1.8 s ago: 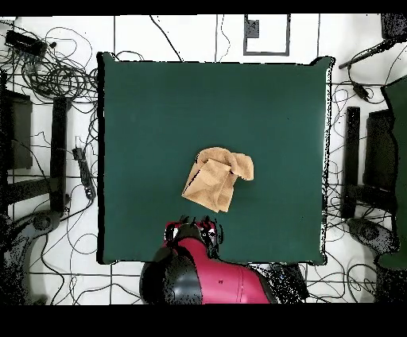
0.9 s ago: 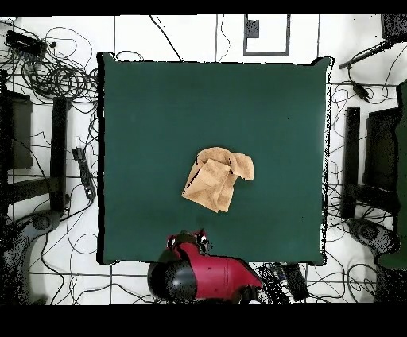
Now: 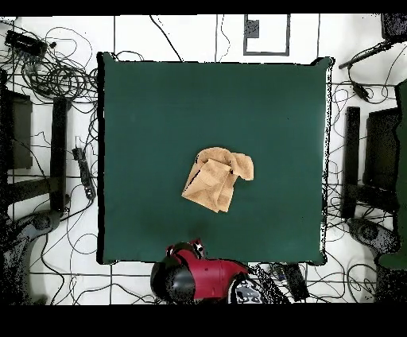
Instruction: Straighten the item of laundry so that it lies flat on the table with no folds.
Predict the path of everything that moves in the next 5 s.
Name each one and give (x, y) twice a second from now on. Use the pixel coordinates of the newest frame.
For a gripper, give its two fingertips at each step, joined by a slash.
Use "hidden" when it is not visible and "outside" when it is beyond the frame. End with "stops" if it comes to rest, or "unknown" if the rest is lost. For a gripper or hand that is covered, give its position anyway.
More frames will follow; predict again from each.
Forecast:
gripper: (183, 244)/(194, 241) (184, 245)/(196, 242) (188, 258)/(201, 257) (187, 267)/(201, 266) (189, 255)/(203, 254) (192, 233)/(207, 233) (197, 210)/(212, 210) (207, 183)/(222, 183) (211, 172)/(227, 171) (213, 170)/(229, 170) (215, 166)/(231, 165)

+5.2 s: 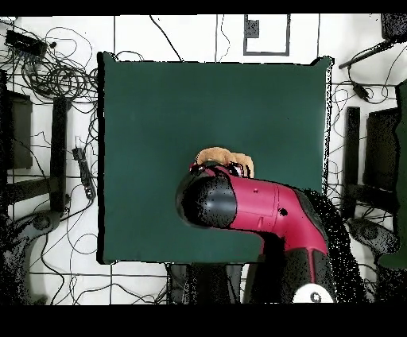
gripper: (214, 167)/(229, 167) (211, 171)/(226, 170) (211, 171)/(226, 170) (209, 175)/(224, 175) (206, 181)/(220, 181) (203, 186)/(216, 185) (201, 187)/(214, 186) (201, 186)/(213, 186) (200, 188)/(213, 187) (199, 190)/(211, 189) (198, 191)/(210, 191)

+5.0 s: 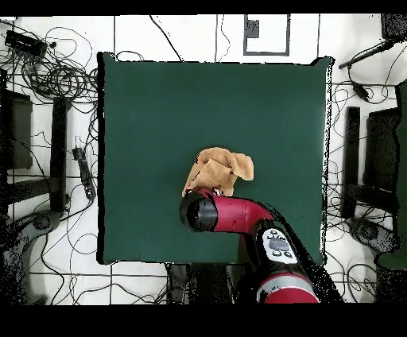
gripper: (198, 191)/(210, 191) (199, 190)/(211, 189) (202, 185)/(215, 184) (203, 186)/(216, 186) (203, 186)/(216, 185) (203, 186)/(216, 185) (204, 182)/(218, 182) (208, 167)/(223, 166) (213, 146)/(228, 146) (216, 139)/(231, 139) (217, 139)/(232, 139)

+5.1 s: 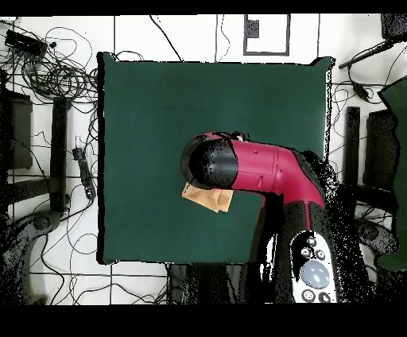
gripper: (217, 139)/(232, 139) (216, 141)/(231, 140) (213, 146)/(228, 145) (210, 152)/(223, 152) (207, 161)/(220, 160) (206, 168)/(218, 168) (206, 170)/(218, 169) stops

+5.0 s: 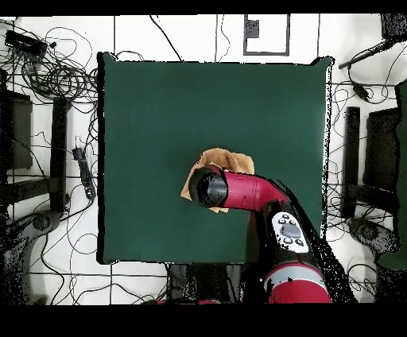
gripper: (207, 173)/(219, 172) (207, 172)/(219, 172) (207, 173)/(219, 173) (208, 198)/(221, 198) (203, 235)/(216, 235) (201, 235)/(214, 235) (208, 215)/(221, 215) (216, 191)/(229, 191) (223, 153)/(238, 153) (231, 120)/(247, 120) (231, 111)/(247, 111)

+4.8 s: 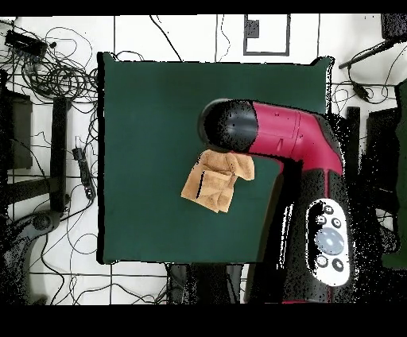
gripper: (232, 112)/(248, 112) (230, 115)/(245, 115) (230, 129)/(244, 130) (227, 147)/(240, 148) (224, 154)/(236, 155) (221, 155)/(233, 155) (219, 158)/(231, 159) (215, 159)/(227, 159) (208, 155)/(220, 155) (200, 148)/(213, 147) (195, 146)/(209, 145)

